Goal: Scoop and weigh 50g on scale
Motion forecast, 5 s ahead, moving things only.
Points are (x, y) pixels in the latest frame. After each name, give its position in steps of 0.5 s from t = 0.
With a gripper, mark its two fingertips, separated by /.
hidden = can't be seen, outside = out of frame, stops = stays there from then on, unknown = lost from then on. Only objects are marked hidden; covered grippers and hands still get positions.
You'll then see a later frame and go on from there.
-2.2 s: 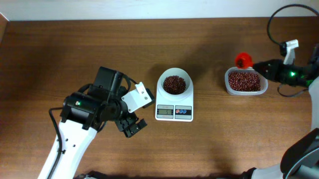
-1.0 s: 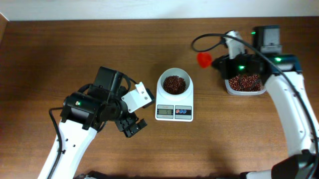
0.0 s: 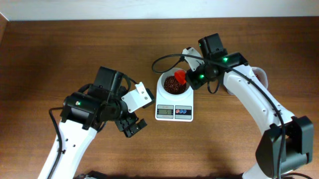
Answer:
red measuring scoop: (186, 78) (181, 81) (180, 82) (184, 79) (185, 78) (186, 77) (192, 75) (205, 70) (253, 78) (258, 78) (263, 84)
robot's right gripper: (187, 78)/(187, 78) (185, 80)/(185, 80) (179, 83)/(179, 83) (187, 73)/(187, 72) (187, 77)/(187, 77) (187, 77)/(187, 77) (185, 78)/(185, 78) (201, 70)/(201, 70) (254, 78)/(254, 78) (257, 74)/(257, 74) (269, 67)/(269, 67)

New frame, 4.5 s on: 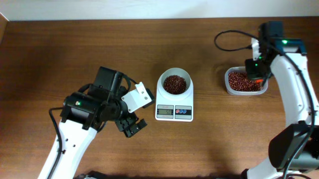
red measuring scoop: (258, 78) (263, 84) (245, 108) (236, 127) (236, 129) (236, 127) (238, 125) (244, 127) stops
robot's right gripper: (257, 74)/(257, 74) (269, 67)/(269, 67) (242, 107)/(243, 107) (238, 128)/(238, 129) (238, 130)/(241, 136) (238, 128)/(246, 142) (243, 125)/(246, 149) (245, 120)/(245, 144) (272, 85)/(277, 102) (272, 84)/(277, 101) (236, 76)/(255, 77)

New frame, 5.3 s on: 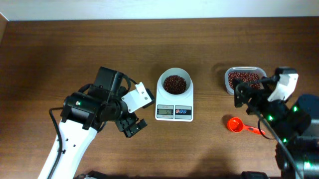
robot's left gripper: (132, 102)/(146, 125) (132, 102)/(146, 125) (132, 102)/(146, 125) (132, 102)/(146, 125) (132, 102)/(146, 125) (132, 102)/(146, 125) (132, 102)/(146, 125) (132, 102)/(146, 125) (132, 105)/(145, 128) (116, 121)/(135, 144) (95, 103)/(124, 117)
robot's right gripper: (235, 80)/(262, 79) (236, 95)/(263, 91) (232, 104)/(258, 99) (229, 109)/(254, 104) stops

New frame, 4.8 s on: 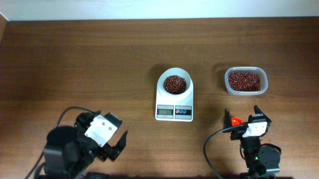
robot's left gripper: (101, 111)/(127, 131) (95, 107)/(123, 115) (92, 108)/(120, 111) stops

